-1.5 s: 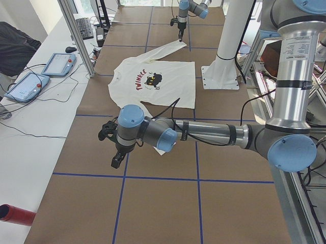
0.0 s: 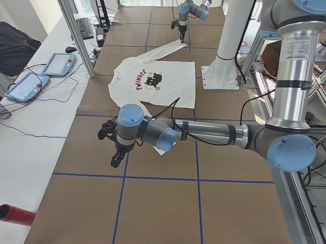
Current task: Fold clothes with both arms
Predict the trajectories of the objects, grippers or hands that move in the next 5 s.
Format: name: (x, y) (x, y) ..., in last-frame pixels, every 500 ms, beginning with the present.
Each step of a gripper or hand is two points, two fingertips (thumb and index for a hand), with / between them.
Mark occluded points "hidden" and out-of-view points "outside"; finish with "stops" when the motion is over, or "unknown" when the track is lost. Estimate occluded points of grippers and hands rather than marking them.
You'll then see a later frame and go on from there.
green-handled reacher tool: hidden hidden hidden (1, 43) (2, 44) (6, 46) (10, 48) (13, 49) (13, 48) stops
human hand on the left: outside outside outside outside outside outside outside (17, 44)/(20, 48) (19, 42)/(23, 45) (22, 39)/(25, 43) (24, 38)/(28, 42)
robot's right gripper: (182, 44)/(183, 43) (182, 43)/(182, 43) (182, 45)/(183, 40) (182, 45)/(184, 39) (182, 45)/(183, 41) (183, 43)/(183, 43) (178, 43)/(178, 43) (165, 47)/(165, 47) (147, 51)/(147, 51) (129, 61)/(129, 61) (128, 75)/(128, 75)

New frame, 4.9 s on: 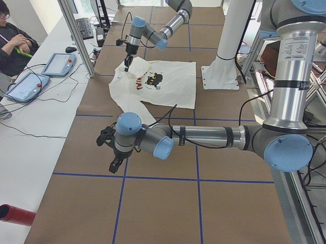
robot's left gripper: (115, 170)/(126, 154) (115, 169)/(125, 154) (115, 169)/(125, 154) (119, 160)/(126, 145) (135, 144)/(137, 130) (155, 141)/(151, 128) (166, 148)/(161, 135) (169, 150)/(165, 138) (170, 153)/(166, 141) (170, 153)/(166, 141) (169, 150)/(166, 144)
robot's right gripper: (126, 72)/(126, 71) (131, 82)/(131, 81) (131, 83)/(132, 82) (132, 83)/(135, 79) (135, 65)/(138, 60) (142, 48)/(143, 42) (145, 42)/(146, 37) stops

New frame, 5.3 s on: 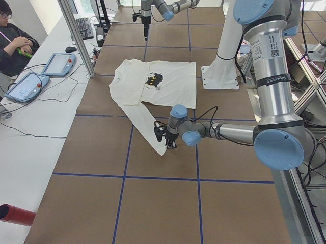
cream long-sleeve shirt with cat print: (150, 90) (150, 88) (150, 87) (150, 85) (151, 84) stops
robot's left gripper: (168, 147)/(167, 146) (165, 135)/(165, 135) (153, 114)/(153, 114) (135, 82)/(135, 82) (134, 56)/(134, 55) (138, 55)/(138, 54) (140, 54)/(140, 54) (144, 59)/(144, 55) (145, 63)/(144, 53) (147, 71)/(147, 61) (154, 85)/(156, 75)
robot's right gripper: (146, 41)/(147, 36) (147, 40)/(148, 36) (154, 36)/(155, 32) (159, 32)/(160, 27) (159, 30)/(160, 26) (159, 30)/(160, 26) (159, 30)/(160, 26) (158, 31)/(160, 26) (158, 31)/(159, 27) (161, 37)/(163, 32) (170, 46)/(171, 41)

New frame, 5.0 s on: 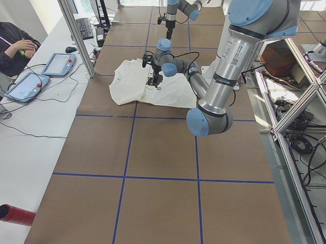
green-handled reacher tool: (13, 46) (13, 46) (13, 45) (12, 44) (12, 43) (12, 42) (11, 40) (11, 37) stops
human hand on the left: (30, 42)/(35, 47) (28, 40)/(33, 44) (26, 39)/(30, 42) (24, 38)/(28, 41) (22, 37)/(26, 41) (22, 37)/(26, 41) (20, 36)/(24, 41) (17, 35)/(20, 39) (17, 35)/(20, 37) (14, 34)/(17, 37) (11, 34)/(14, 37)
human hand on the right: (26, 55)/(29, 59) (26, 54)/(28, 58) (26, 53)/(28, 57) (26, 52)/(28, 56) (26, 51)/(28, 55) (26, 51)/(28, 54) (25, 49)/(27, 52) (24, 44)/(25, 48) (24, 41)/(24, 44) stops
robot's left gripper: (154, 85)/(156, 75) (158, 92)/(161, 81) (159, 92)/(161, 82) (159, 93)/(161, 82) (158, 94)/(161, 83) (159, 94)/(161, 83) (159, 94)/(161, 84) (159, 94)/(161, 84) (159, 94)/(161, 84) (160, 97)/(161, 87) (177, 103)/(174, 92)
robot's right gripper: (170, 46)/(172, 42) (184, 57)/(185, 52) (192, 63)/(194, 57) (194, 65)/(195, 59) (193, 64)/(194, 60) (192, 65)/(193, 60) (192, 65)/(193, 61) (192, 65)/(193, 61) (193, 65)/(193, 64) (192, 63)/(192, 63) (190, 60)/(190, 60)

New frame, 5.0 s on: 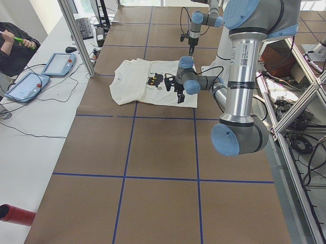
cream long-sleeve shirt with cat print: (153, 83) (153, 83) (153, 82) (153, 82) (153, 82) (153, 82) (154, 82) (159, 81) (164, 80) (163, 80) (160, 81)
green-handled reacher tool: (11, 37) (11, 37) (11, 37) (11, 35) (12, 31) (12, 27) (28, 20) (25, 20) (18, 22) (16, 21) (14, 21)
human hand on the left: (11, 34)/(14, 37) (11, 34)/(15, 37) (12, 34)/(15, 37) (13, 34)/(16, 37) (15, 33)/(19, 37) (17, 33)/(21, 36) (15, 30)/(19, 34) (16, 32)/(21, 35) (19, 33)/(23, 36) (20, 34)/(24, 37) (21, 35)/(25, 38)
human hand on the right: (23, 41)/(25, 45) (24, 41)/(25, 45) (24, 41)/(24, 45) (24, 41)/(23, 46) (22, 43)/(22, 48) (20, 45)/(21, 50) (21, 30)/(19, 33) (22, 25)/(20, 25) (22, 22)/(21, 18) (23, 22)/(23, 19) (23, 23)/(25, 21)
robot's left gripper: (178, 103)/(175, 92) (192, 107)/(187, 98) (195, 110)/(190, 101) (196, 110)/(192, 103) (195, 109)/(193, 105) (194, 107)/(194, 106) (196, 101)/(196, 101) (204, 91)/(204, 90) (211, 83)/(211, 83) (208, 83)/(208, 82) (190, 81)/(190, 81)
robot's right gripper: (190, 60)/(190, 60) (190, 59)/(190, 59) (189, 59)/(190, 59) (189, 59)/(189, 59) (189, 59)/(189, 59) (189, 59)/(189, 59) (189, 58)/(189, 57) (193, 51)/(193, 51) (201, 48)/(201, 48) (195, 49)/(195, 49) (180, 50)/(180, 50)

